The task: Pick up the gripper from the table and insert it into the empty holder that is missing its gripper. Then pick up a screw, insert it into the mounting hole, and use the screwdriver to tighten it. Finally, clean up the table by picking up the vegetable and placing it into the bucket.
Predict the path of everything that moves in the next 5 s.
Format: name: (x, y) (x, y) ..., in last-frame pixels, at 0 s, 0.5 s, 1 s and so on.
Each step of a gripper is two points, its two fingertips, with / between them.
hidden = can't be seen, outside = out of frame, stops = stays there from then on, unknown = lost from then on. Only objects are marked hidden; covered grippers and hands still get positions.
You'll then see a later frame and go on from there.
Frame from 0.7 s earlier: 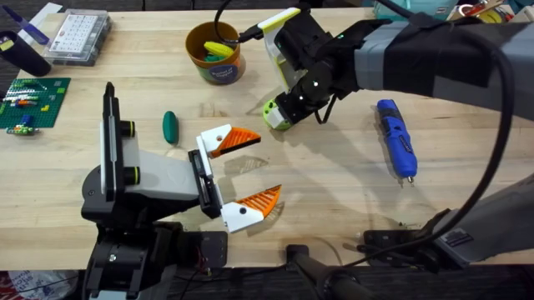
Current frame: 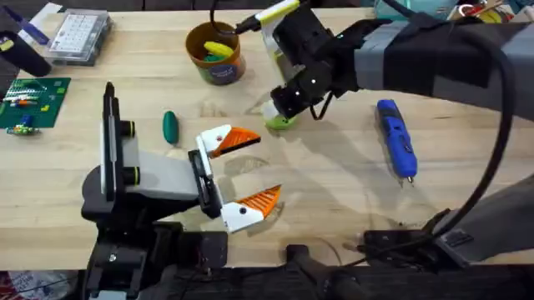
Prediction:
right gripper: (272, 116)/(297, 97) (270, 114)/(291, 98) (269, 112)/(286, 100) (275, 109)/(280, 105) (275, 108)/(280, 104) (272, 110)/(282, 103) (269, 112)/(285, 101) (268, 114)/(287, 100) (272, 113)/(283, 104) (274, 113)/(281, 107) (271, 113)/(285, 103)

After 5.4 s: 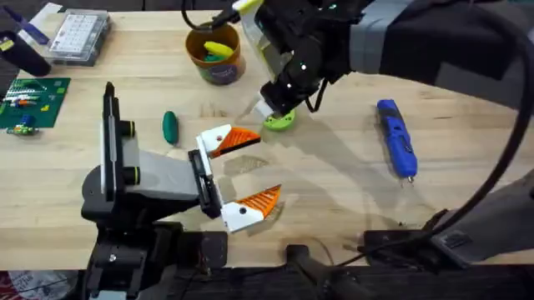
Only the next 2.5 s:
right gripper: (267, 113)/(292, 95) (264, 116)/(288, 99) (262, 119)/(284, 102) (264, 119)/(278, 107) (266, 117)/(273, 111) (267, 117)/(273, 112)

